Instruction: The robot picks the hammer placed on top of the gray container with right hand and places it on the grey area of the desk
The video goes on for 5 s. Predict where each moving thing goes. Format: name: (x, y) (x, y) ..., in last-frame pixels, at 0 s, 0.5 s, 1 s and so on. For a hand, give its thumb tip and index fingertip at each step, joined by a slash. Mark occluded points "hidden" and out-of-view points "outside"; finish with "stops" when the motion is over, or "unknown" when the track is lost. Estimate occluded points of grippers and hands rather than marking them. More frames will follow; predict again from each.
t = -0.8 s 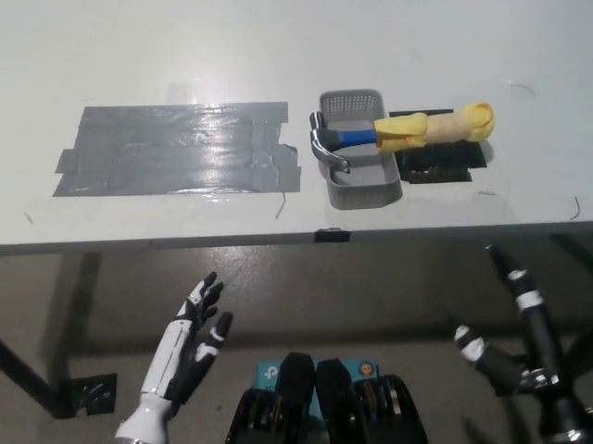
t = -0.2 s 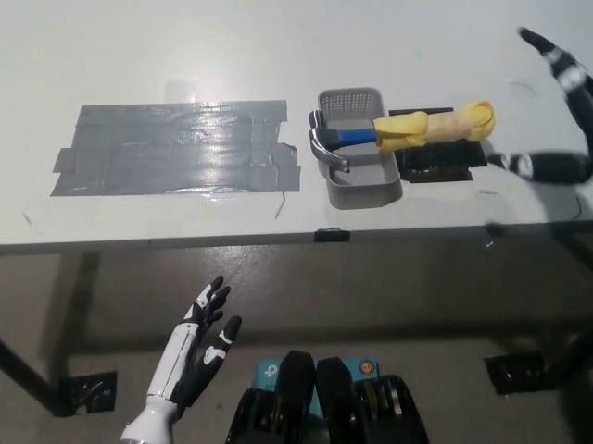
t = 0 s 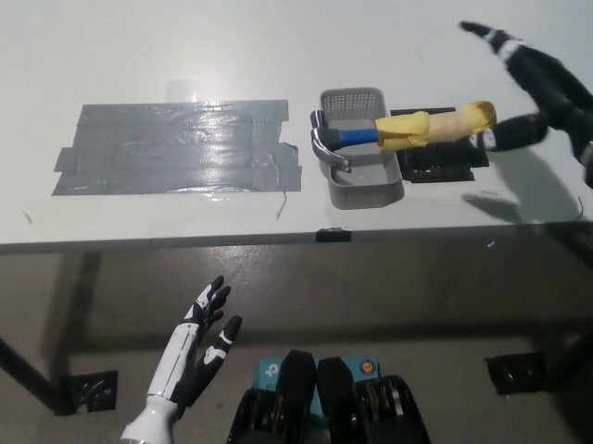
hammer with yellow-wrapped handle: (406, 132) (406, 132) (406, 132) (406, 132) (407, 132) (411, 133) (412, 130) (413, 91) (349, 58) (234, 64) (207, 99)
left robot hand: (237, 317)/(221, 277) (240, 317)/(221, 276) (239, 316)/(221, 274) (239, 315)/(220, 273) (237, 312)/(220, 271) (237, 309)/(220, 269) (238, 310)/(220, 269) (236, 307)/(218, 265) (236, 305)/(218, 263) (239, 305)/(221, 263) (241, 307)/(223, 264)
right robot hand: (460, 142)/(461, 24) (437, 157)/(410, 68) (431, 164)/(403, 81) (426, 169)/(399, 93) (423, 175)/(399, 104) (422, 173)/(403, 111) (423, 161)/(405, 107) (422, 120)/(406, 69) (363, 89)/(344, 26) (258, 96)/(229, 17) (230, 130)/(202, 64)

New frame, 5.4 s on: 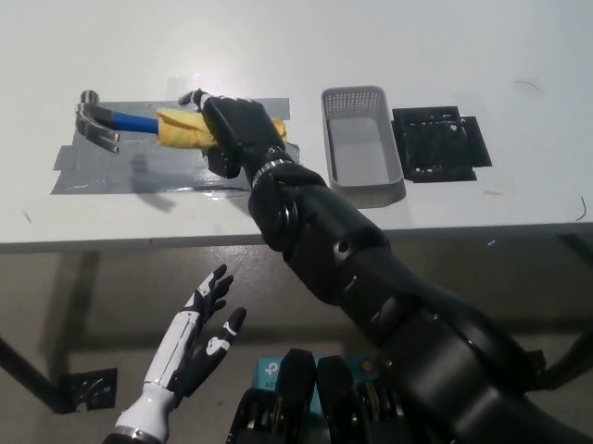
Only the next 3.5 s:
hammer with yellow-wrapped handle: (185, 128) (211, 139) (244, 154) stops
left robot hand: (242, 309)/(224, 265) (246, 302)/(226, 256) (248, 297)/(229, 250) (247, 297)/(228, 250) (246, 302)/(226, 255) (238, 302)/(223, 261) (226, 308)/(216, 270) (217, 314)/(209, 277)
right robot hand: (208, 157)/(180, 102) (225, 166)/(202, 105) (232, 167)/(219, 82) (219, 108)/(232, 27) (279, 0)/(338, 0) (411, 142)/(463, 55) (459, 290)/(506, 190) (455, 341)/(499, 267)

